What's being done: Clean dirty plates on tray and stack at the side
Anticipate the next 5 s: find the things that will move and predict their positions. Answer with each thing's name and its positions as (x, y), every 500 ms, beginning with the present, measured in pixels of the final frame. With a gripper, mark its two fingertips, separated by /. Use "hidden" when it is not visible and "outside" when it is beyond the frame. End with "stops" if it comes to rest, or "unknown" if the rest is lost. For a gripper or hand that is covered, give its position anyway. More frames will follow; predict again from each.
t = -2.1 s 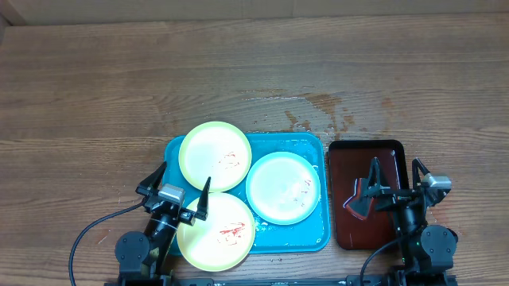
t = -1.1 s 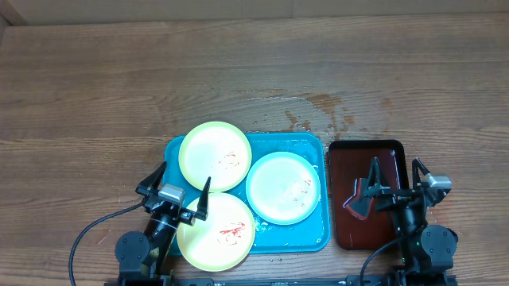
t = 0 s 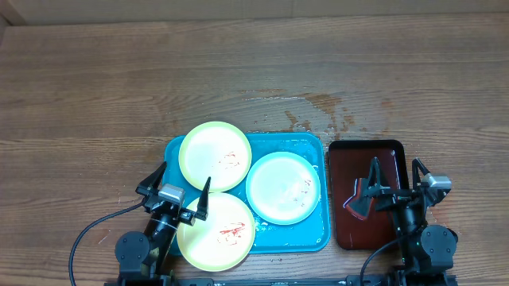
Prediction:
robot's left gripper: (168, 163)/(208, 178) (168, 163)/(208, 178) (168, 163)/(208, 178) (168, 163)/(208, 178) (168, 163)/(208, 178) (168, 163)/(208, 178) (168, 163)/(208, 178) (185, 166)/(221, 187) (185, 153)/(221, 174) (208, 126)/(241, 133) (232, 131)/(269, 143)
robot's right gripper: (374, 160)/(413, 162) (374, 160)/(413, 162) (362, 167)/(399, 165) (363, 162)/(401, 161) (355, 151)/(393, 156) (353, 157)/(392, 166) (353, 156)/(392, 165) (353, 157)/(391, 165) (352, 156)/(390, 164) (352, 151)/(390, 159) (357, 148)/(395, 160)

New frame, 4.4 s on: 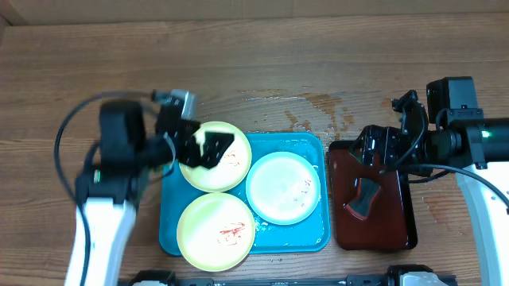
robot's left gripper: (202, 125)/(234, 135) (226, 134)/(263, 146) (217, 132)/(258, 135) (214, 132)/(255, 134) (215, 133)/(256, 135) (215, 133)/(256, 135) (214, 135)/(255, 137) (214, 135)/(255, 137) (214, 134)/(255, 137) (215, 132)/(256, 135) (216, 129)/(256, 134)
robot's right gripper: (352, 153)/(390, 161) (355, 147)/(394, 158) (362, 169)/(401, 190) (352, 181)/(385, 203) (354, 176)/(387, 200) (354, 185)/(381, 206) (368, 187)/(368, 188) (356, 169)/(386, 191) (364, 172)/(402, 192) (331, 204)/(369, 219) (338, 208)/(374, 227)

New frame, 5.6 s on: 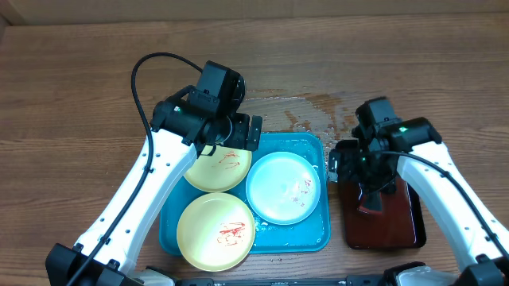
red and dark sponge: (371, 194) (372, 194) (372, 194) (372, 194) (371, 197) (369, 196) (368, 184) stops
robot's right gripper: (331, 181)/(370, 188) (353, 193)/(394, 208) (358, 201)/(394, 221) (357, 200)/(383, 218) (366, 210)/(366, 211) (359, 206)/(373, 213) (358, 180)/(387, 187) (359, 183)/(382, 187) (351, 183)/(386, 189) (355, 187)/(391, 186) (350, 185)/(386, 182)

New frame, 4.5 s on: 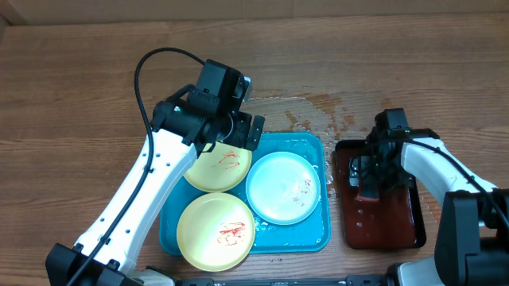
robot's right gripper: (355, 187)/(391, 186) (350, 185)/(386, 182) (349, 183)/(384, 182) (349, 184)/(384, 183) (349, 183)/(384, 182) (349, 190)/(385, 190) (347, 188)/(383, 190) (341, 184)/(375, 187) (339, 180)/(372, 192) (352, 184)/(367, 189) (362, 186)/(363, 186)

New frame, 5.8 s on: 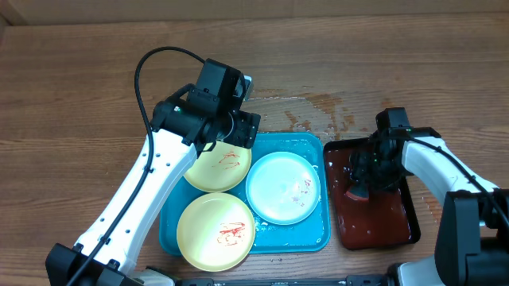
red and dark sponge: (361, 183) (364, 181) (366, 180) (368, 181) (371, 183) (366, 194) (366, 184) (376, 162) stops
robot's left gripper: (224, 121)/(255, 129) (238, 125)/(239, 125) (234, 140)/(242, 142) (240, 152)/(245, 153) (243, 148)/(245, 149) (243, 147)/(247, 147) (249, 148)/(249, 148) (240, 169)/(256, 177) (233, 185)/(260, 196) (243, 191)/(263, 199) (238, 188)/(255, 192)
robot's right gripper: (352, 182)/(374, 189) (367, 183)/(367, 183) (371, 185)/(371, 186) (369, 192)/(369, 192) (375, 184)/(375, 184) (364, 202)/(364, 203) (367, 189)/(367, 189) (380, 153)/(380, 153) (381, 157)/(381, 157) stops

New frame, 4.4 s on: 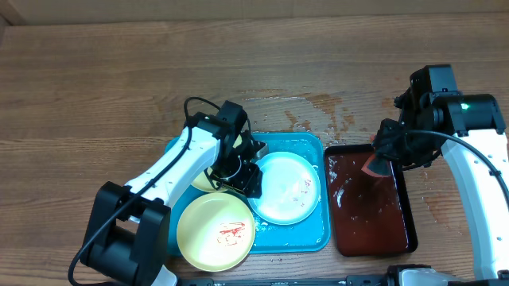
red and dark sponge: (379, 160) (379, 160) (379, 161) (376, 166) (361, 185) (352, 189) (355, 170) (319, 173) (300, 178) (306, 179) (300, 174)
light blue plate: (283, 188) (283, 188) (285, 195) (288, 199) (289, 191) (289, 184) (289, 179) (289, 178) (290, 178) (290, 175) (290, 173)
robot's left gripper: (244, 190)/(260, 196) (237, 190)/(256, 195) (243, 192)/(255, 194) (253, 193)/(253, 193) (255, 187)/(255, 187) (254, 179)/(254, 179) stops
robot's right gripper: (381, 157)/(381, 157) (381, 157)/(381, 157) (381, 157)/(381, 157) (381, 158)/(381, 158) (362, 196)/(362, 197) (352, 200)/(353, 200) (358, 169)/(358, 169) (310, 172)/(310, 172) (301, 182)/(301, 182) (318, 187)/(318, 187) (303, 167)/(303, 167)

